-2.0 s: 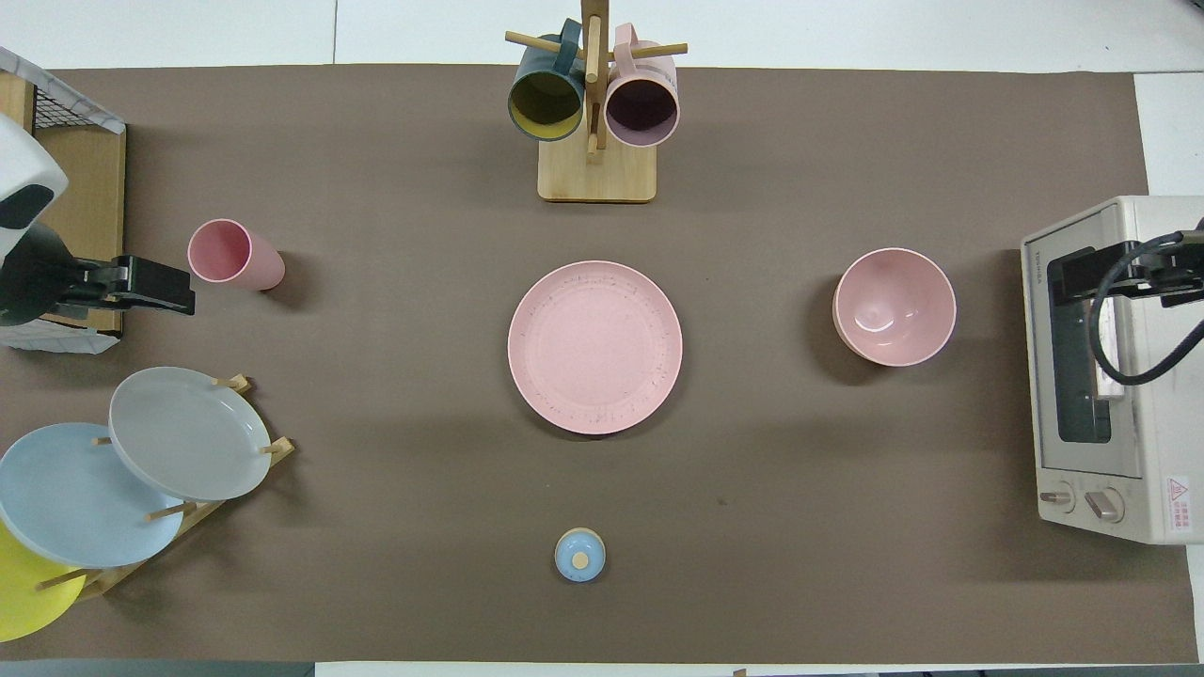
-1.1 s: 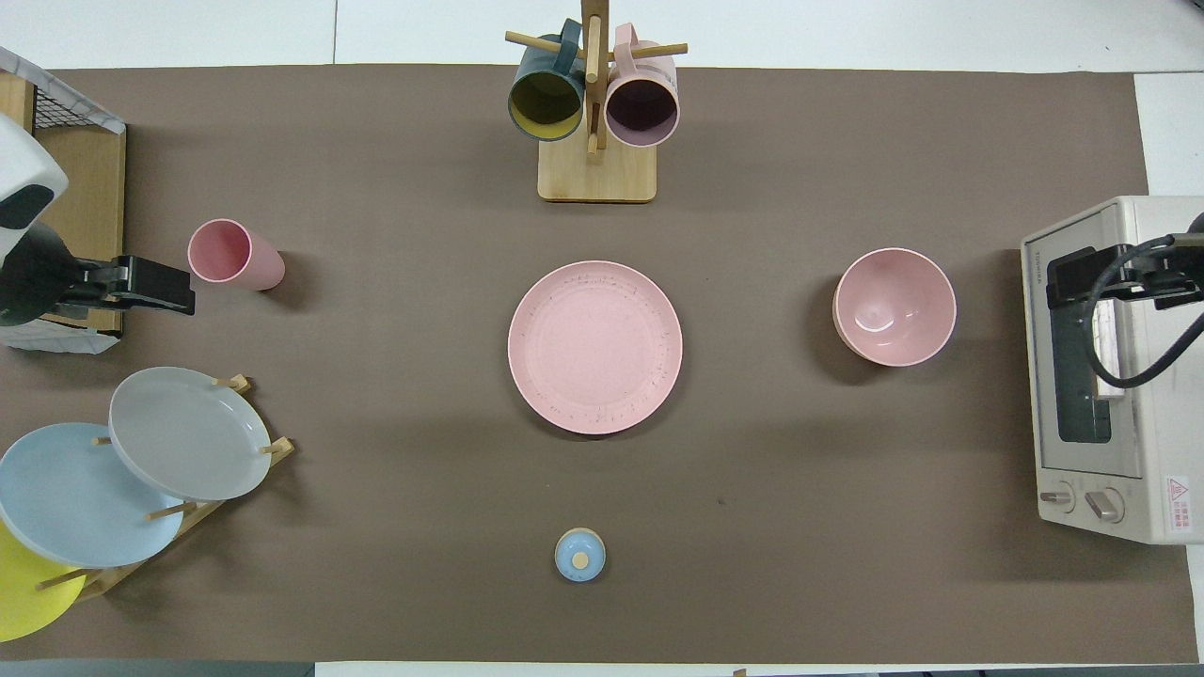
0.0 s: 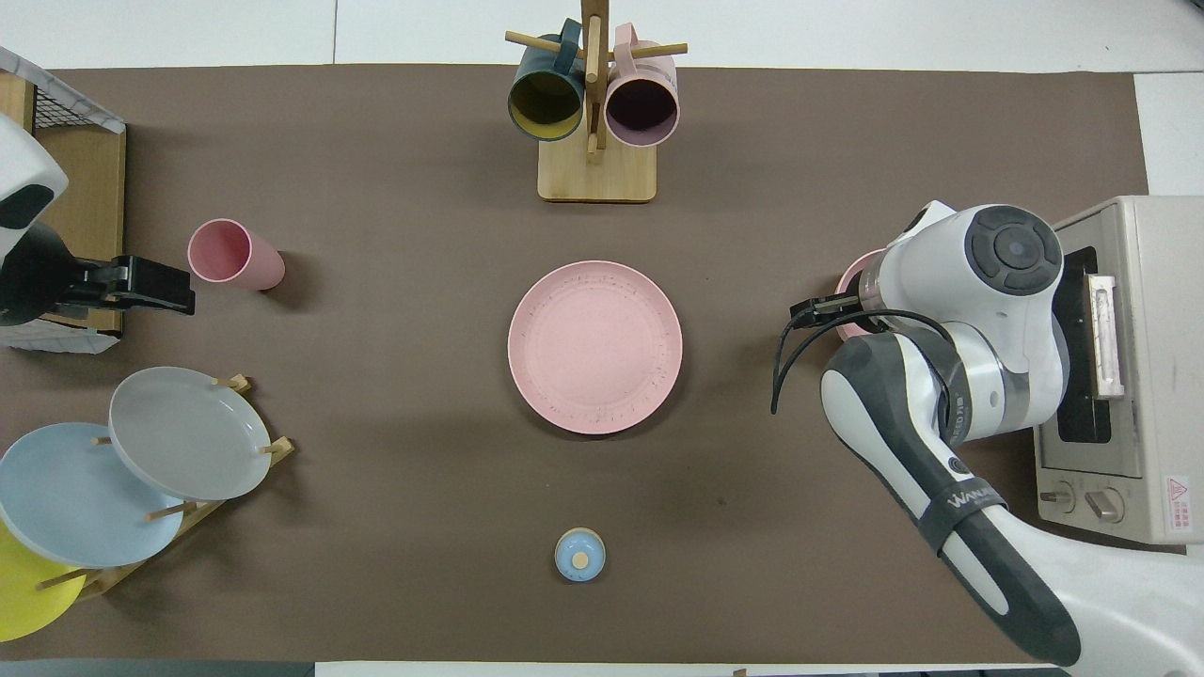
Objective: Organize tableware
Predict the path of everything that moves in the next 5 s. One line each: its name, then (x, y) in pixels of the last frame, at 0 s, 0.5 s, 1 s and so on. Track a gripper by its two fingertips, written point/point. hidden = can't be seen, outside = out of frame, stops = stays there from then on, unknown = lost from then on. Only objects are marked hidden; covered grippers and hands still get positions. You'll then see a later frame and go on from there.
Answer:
pink bowl: (894, 307) (894, 306) (896, 303) hidden (598, 316) (598, 321) (603, 336) stops
pink cup: (235, 254) (235, 254) (235, 254) (235, 254) (235, 254) (235, 254) (235, 254) (234, 253) (239, 249) (256, 244) (419, 284)
robot's left gripper: (183, 301)/(81, 305) (183, 301)/(81, 305) (183, 301)/(81, 305) (190, 289)/(90, 294) (263, 249)/(183, 253) (273, 242)/(200, 250) (289, 252)/(222, 259) (265, 257)/(258, 258) (243, 236)/(239, 236) (275, 229)/(270, 230) (454, 263)/(449, 264)
robot's right gripper: (869, 306)/(803, 316) (848, 311)/(813, 317) (834, 314)/(830, 315) (715, 309)/(711, 310) (551, 319)/(547, 319) (543, 328)/(540, 328) (548, 345)/(538, 346) (602, 298)/(529, 299) (912, 237)/(815, 234) (1027, 301)/(934, 295) (1108, 288)/(1015, 290)

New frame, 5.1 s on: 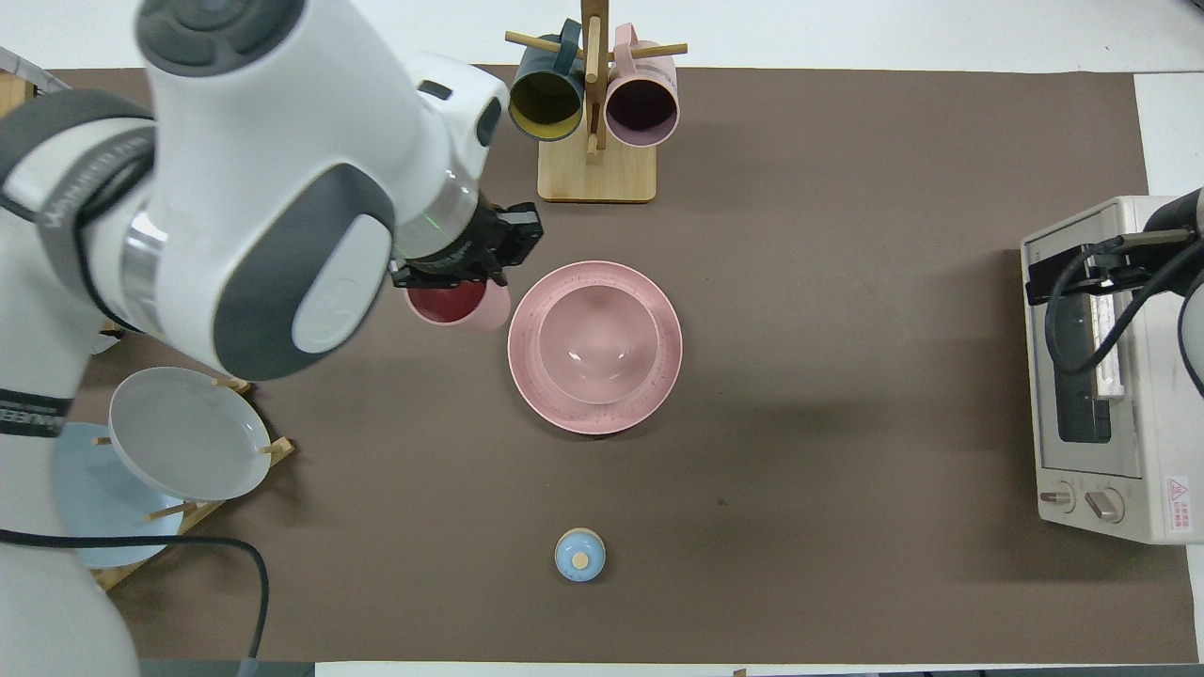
pink cup: (457, 293) (566, 318) (580, 320) hidden hidden hidden (598, 340) stops
robot's left gripper: (493, 272)/(488, 274) (604, 303)/(601, 305) (610, 308)/(606, 310) (617, 321)/(613, 322) (620, 326)/(617, 327) (632, 316)/(596, 331) (607, 272)/(535, 304) (409, 227)/(320, 256) (239, 251)/(147, 260) (188, 262)/(89, 272) (191, 331)/(88, 339)
robot's right gripper: (1129, 286)/(1032, 291) (1143, 285)/(1045, 293) (1149, 286)/(1052, 293) (1160, 291)/(1064, 299) (1159, 291)/(1062, 299) (1157, 301)/(1061, 309) (1167, 305)/(1069, 310) stops

